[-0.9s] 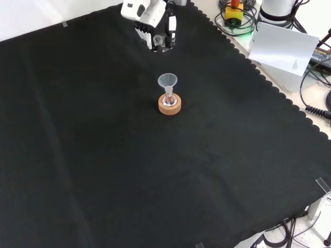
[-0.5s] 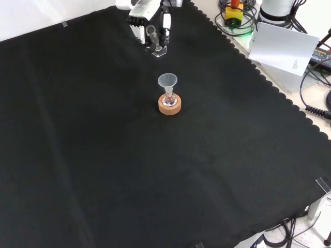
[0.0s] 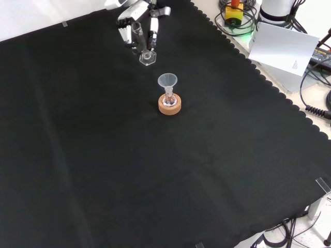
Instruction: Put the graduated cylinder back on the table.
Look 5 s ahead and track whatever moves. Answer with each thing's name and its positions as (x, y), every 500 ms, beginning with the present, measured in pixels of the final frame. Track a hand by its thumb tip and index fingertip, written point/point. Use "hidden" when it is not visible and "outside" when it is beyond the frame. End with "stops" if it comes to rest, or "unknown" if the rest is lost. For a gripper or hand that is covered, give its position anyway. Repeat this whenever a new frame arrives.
clear graduated cylinder: (143, 44) (123, 54) (117, 65) (114, 72) stops
white robot hand: (151, 49)/(136, 52) (130, 59)/(116, 62) (124, 71)/(111, 73) (120, 79)/(108, 80) (121, 80)/(109, 81) (122, 79)/(107, 81) (124, 77)/(102, 80) (126, 74)/(96, 79) (129, 63)/(93, 67) (132, 40)/(93, 39) (134, 26)/(93, 22)

